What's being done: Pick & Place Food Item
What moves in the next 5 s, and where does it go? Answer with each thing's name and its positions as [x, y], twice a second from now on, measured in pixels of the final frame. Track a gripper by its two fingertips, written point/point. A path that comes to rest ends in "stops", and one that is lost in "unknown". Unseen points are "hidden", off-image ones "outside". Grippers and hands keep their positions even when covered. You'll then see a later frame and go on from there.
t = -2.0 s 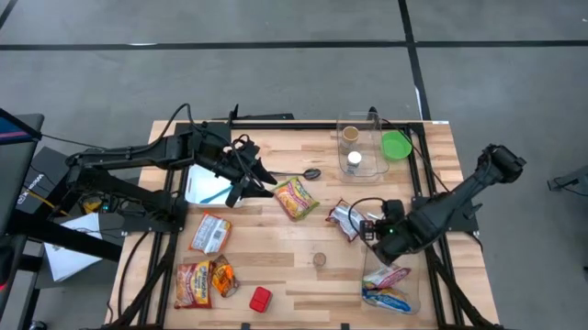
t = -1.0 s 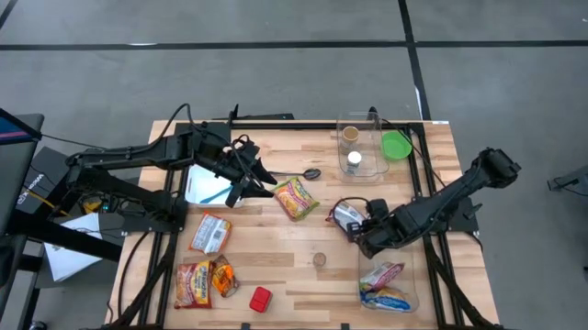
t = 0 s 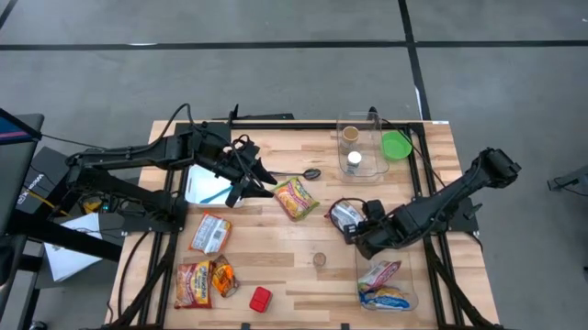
robot's left gripper: [277, 184]/[273, 196] [277, 185]/[273, 196] [277, 184]/[274, 195] [279, 171]/[279, 182] [281, 161]/[283, 171] [282, 160]/[284, 171] [283, 164]/[284, 174] stops
robot's right gripper: [358, 231]/[358, 231] [362, 233]/[362, 233] [369, 214]/[369, 214] [376, 197]/[377, 197] [401, 189]/[408, 187] [376, 191]/[381, 188] [347, 203]/[353, 199] [337, 219]/[343, 212] [336, 220]/[341, 213] [334, 217]/[338, 211] [335, 216]/[335, 216]

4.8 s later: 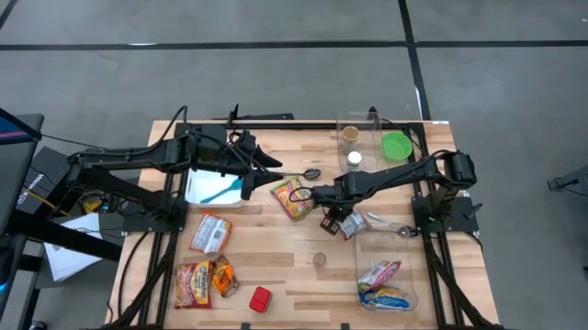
red and silver snack bag: [345, 219] [335, 217] [357, 221] [378, 232] [381, 237] [382, 241] [379, 247] [376, 251] [375, 256] [374, 258] [372, 253]
robot's right gripper: [336, 215]/[337, 215] [330, 209]/[330, 209] [349, 205]/[349, 205] [377, 226]/[377, 226] [383, 232]/[383, 232] [383, 238]/[383, 238] [379, 241]/[379, 241] [375, 246]/[375, 246] [370, 253]/[369, 248] [380, 262]/[379, 261] [379, 266]/[379, 266]

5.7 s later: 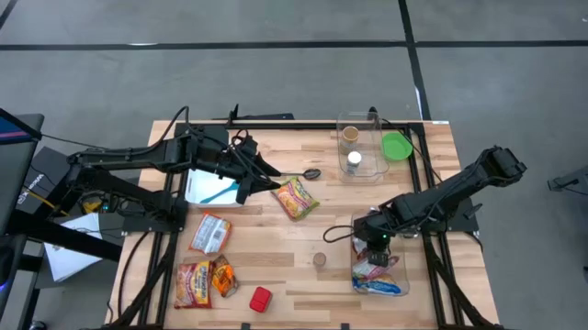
pink snack bag: [375, 268] [376, 272] [378, 278] stops
blue snack bag: [377, 285] [377, 289] [378, 295] stops
robot's right gripper: [368, 251]/[368, 251] [375, 270]/[375, 270] [365, 272]/[365, 272] [366, 237]/[366, 237] [383, 207]/[387, 205] [380, 202]/[387, 199] [384, 206]/[390, 202] [389, 201]/[393, 196] [390, 210]/[395, 206] [390, 214]/[396, 209] [389, 222]/[395, 217]

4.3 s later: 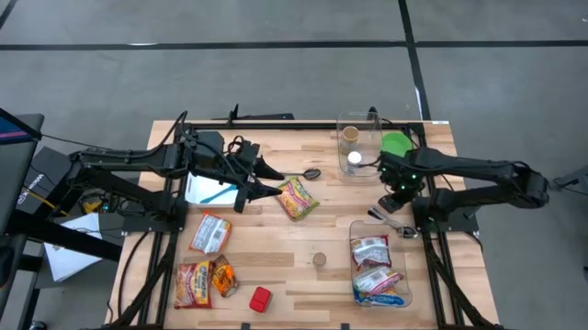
shiny metal spoon: [392, 222] [392, 222] [392, 222] [392, 222] [392, 222] [392, 222] [391, 220] [389, 214] [386, 208] [379, 202] [366, 193]
dark metal spoon: [391, 224] [391, 224] [391, 224] [391, 224] [391, 223] [391, 223] [389, 222] [383, 220] [376, 218] stops
robot's left gripper: [284, 180]/[282, 192] [284, 180]/[282, 192] [284, 180]/[282, 192] [284, 180]/[282, 192] [284, 180]/[282, 192] [284, 180]/[282, 192] [284, 180]/[282, 192] [284, 181]/[282, 193] [284, 181]/[282, 193] [284, 180]/[282, 193] [287, 171]/[290, 181]
robot's right gripper: [390, 211]/[395, 207] [389, 220]/[395, 214] [386, 223]/[392, 218] [389, 221]/[394, 216] [388, 221]/[392, 216] [389, 218]/[394, 214] [394, 224]/[398, 221] [394, 221]/[394, 220] [386, 210]/[387, 210] [382, 202]/[382, 202] [364, 193]/[364, 193]

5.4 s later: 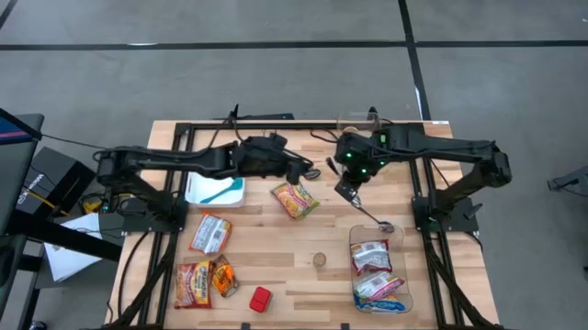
shiny metal spoon: [344, 182] [338, 181] [331, 177] [326, 176] [325, 178] [325, 178] [325, 179] [312, 180] [289, 179] [244, 175] [227, 178]
robot's left gripper: [306, 161]/[313, 165] [311, 152]/[317, 155] [311, 150]/[317, 154] [311, 150]/[317, 154] [314, 154]/[316, 155] [315, 154]/[315, 154] [315, 154]/[315, 154] [312, 158]/[312, 158] [287, 157]/[287, 157] [249, 160]/[249, 160] [239, 165]/[239, 165]
robot's right gripper: [343, 184]/[343, 184] [334, 183]/[334, 183] [328, 179]/[328, 179] [325, 178]/[325, 178] [324, 178]/[324, 178] [324, 178]/[324, 178] [317, 180]/[320, 174] [320, 181]/[325, 171] [328, 172]/[333, 163] stops

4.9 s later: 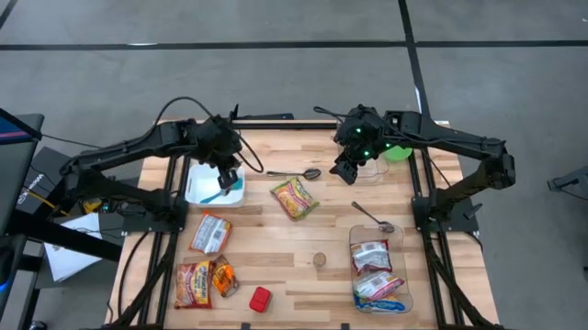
shiny metal spoon: [228, 177] [225, 182] [223, 186] [221, 189] [218, 193] [215, 196] [218, 196] [222, 195] stops
robot's left gripper: [240, 164]/[240, 164] [232, 170]/[232, 171] [236, 177]/[236, 177] [235, 173]/[235, 173] [231, 184]/[231, 184] [234, 180]/[235, 182] [242, 176]/[242, 176] stops

